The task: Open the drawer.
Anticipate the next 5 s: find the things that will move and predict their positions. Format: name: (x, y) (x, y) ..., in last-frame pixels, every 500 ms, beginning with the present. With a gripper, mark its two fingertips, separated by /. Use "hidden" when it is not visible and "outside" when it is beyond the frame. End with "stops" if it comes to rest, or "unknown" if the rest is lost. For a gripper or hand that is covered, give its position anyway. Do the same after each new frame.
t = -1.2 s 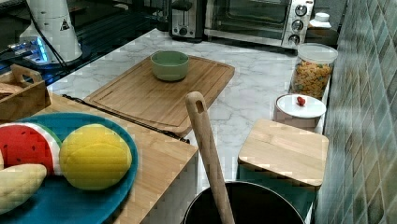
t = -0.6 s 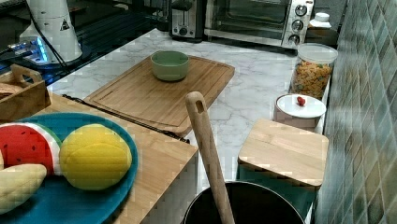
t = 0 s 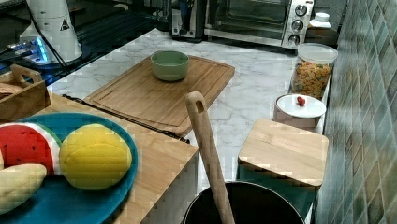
robot gripper: (161, 25)/(185, 30) (152, 43)/(180, 42) (143, 61)/(174, 54) (134, 78)/(167, 67) (123, 92)/(157, 79) (113, 105)/(147, 91) (108, 116)/(143, 102) (114, 122)/(148, 112) (119, 125)/(153, 118) (124, 124)/(158, 116) (128, 122)/(164, 113)

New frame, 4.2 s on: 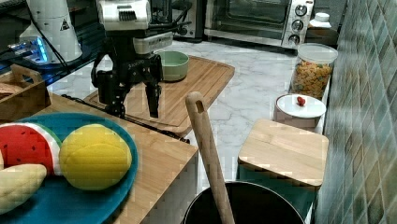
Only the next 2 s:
wooden drawer with black handle: (97, 157) (100, 154) (103, 151) (122, 134) (145, 115)
robot gripper: (121, 125)/(154, 118) (126, 123)/(160, 115) (130, 121)/(166, 112) (148, 106)/(184, 100) (167, 89)/(196, 84)

